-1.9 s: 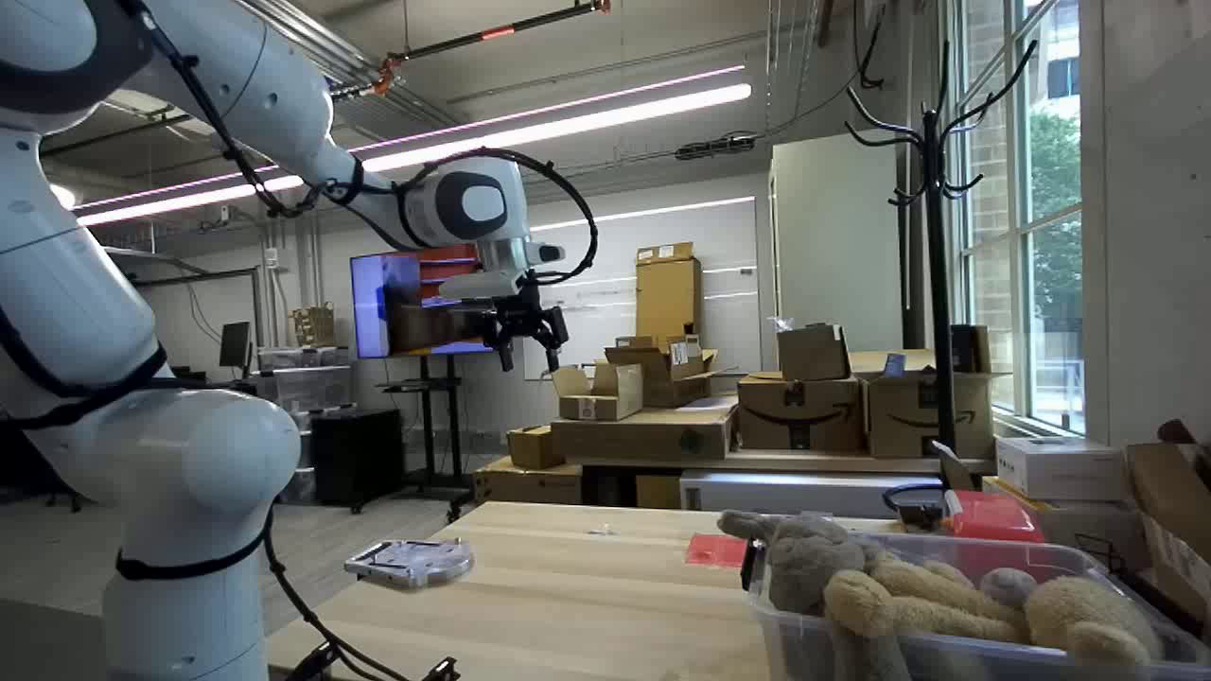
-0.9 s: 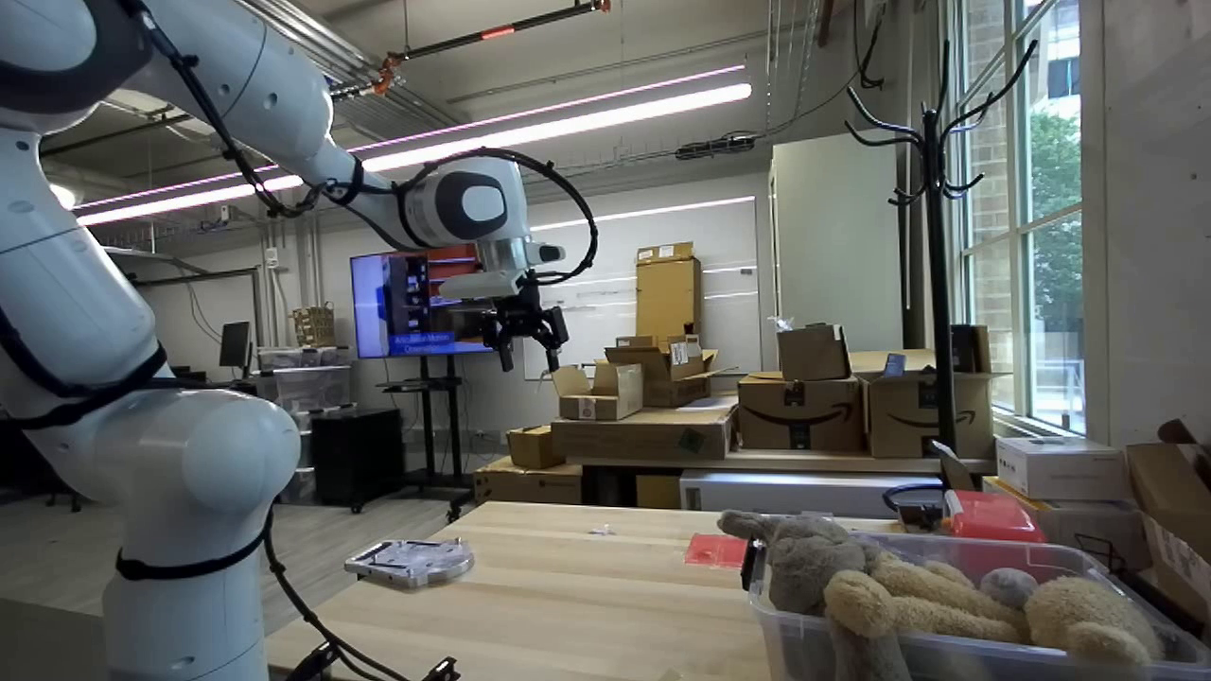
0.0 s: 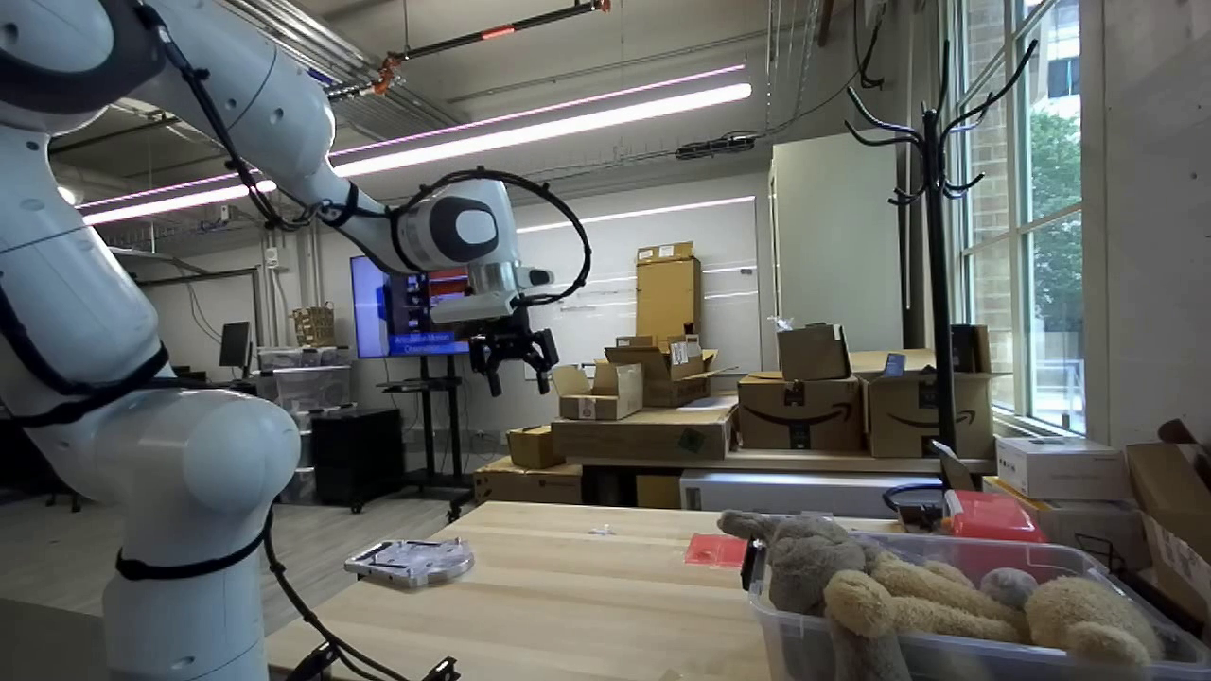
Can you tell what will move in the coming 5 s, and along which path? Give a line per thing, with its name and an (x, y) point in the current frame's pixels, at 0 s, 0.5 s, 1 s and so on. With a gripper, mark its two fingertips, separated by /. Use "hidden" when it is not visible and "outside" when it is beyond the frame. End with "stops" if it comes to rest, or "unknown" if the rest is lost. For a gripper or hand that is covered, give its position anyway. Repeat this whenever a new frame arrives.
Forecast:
gripper: (545, 393)/(500, 396) (543, 419)/(497, 428) (541, 463)/(496, 472) (555, 491)/(511, 497) (578, 539)/(534, 541) (591, 570)/(546, 570) (590, 573)/(556, 573) (583, 581)/(574, 581) (583, 532)/(583, 532) (564, 450)/(564, 450) (519, 417)/(519, 417)

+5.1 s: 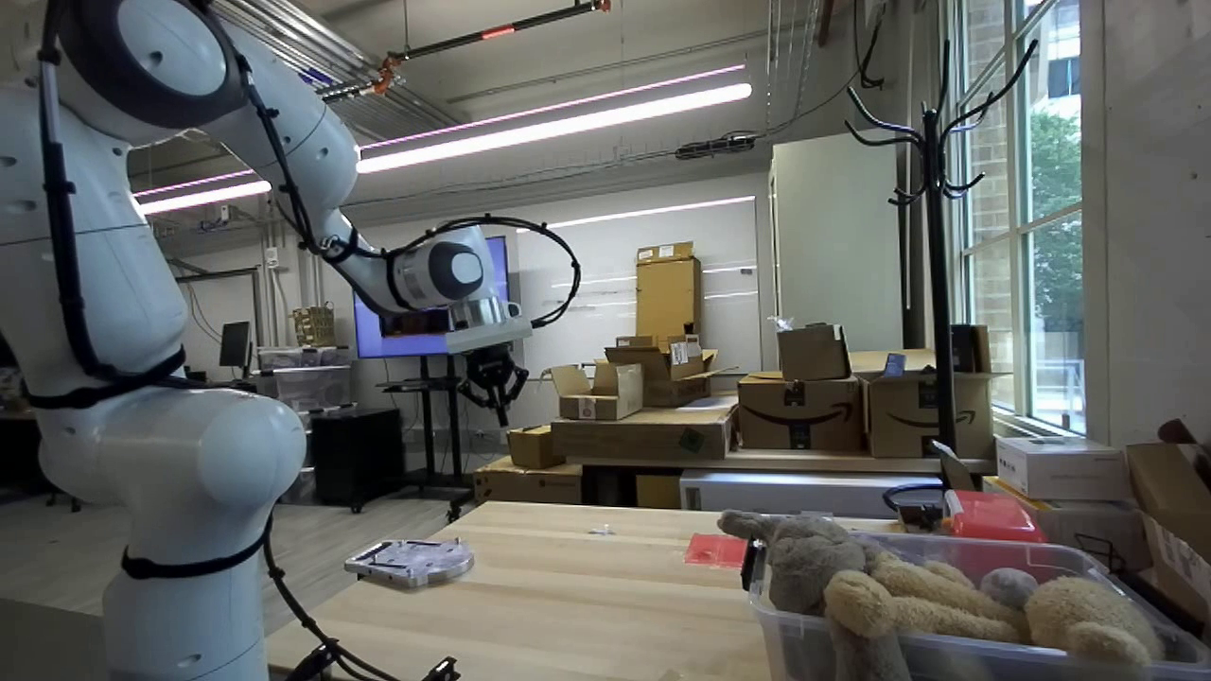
gripper: (506, 425)/(505, 425) (470, 474)/(469, 474) (463, 522)/(462, 522) (445, 573)/(445, 573) (458, 588)/(456, 588) (479, 583)/(453, 591) (492, 574)/(448, 587) (498, 521)/(456, 537) (505, 447)/(460, 462) (528, 421)/(480, 429) (521, 434)/(471, 440)

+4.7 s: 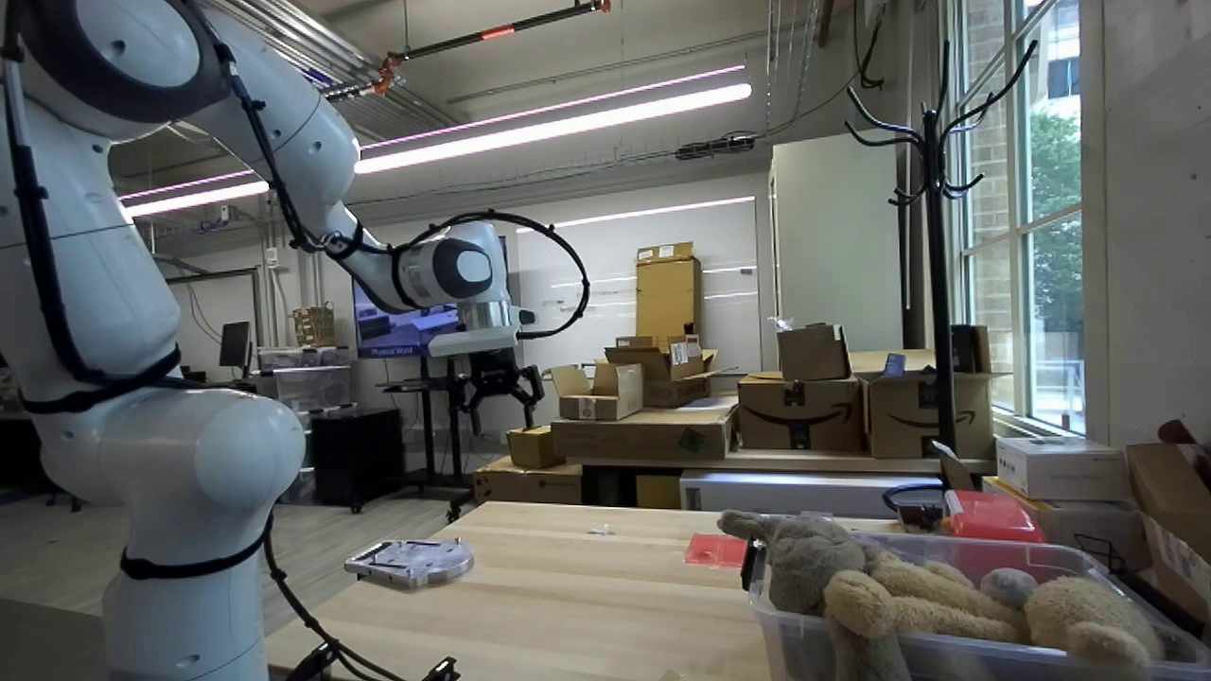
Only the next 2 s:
gripper: (530, 426)/(481, 433) (512, 435)/(461, 441) (483, 428)/(431, 433) (471, 425)/(421, 429) (471, 426)/(421, 430)

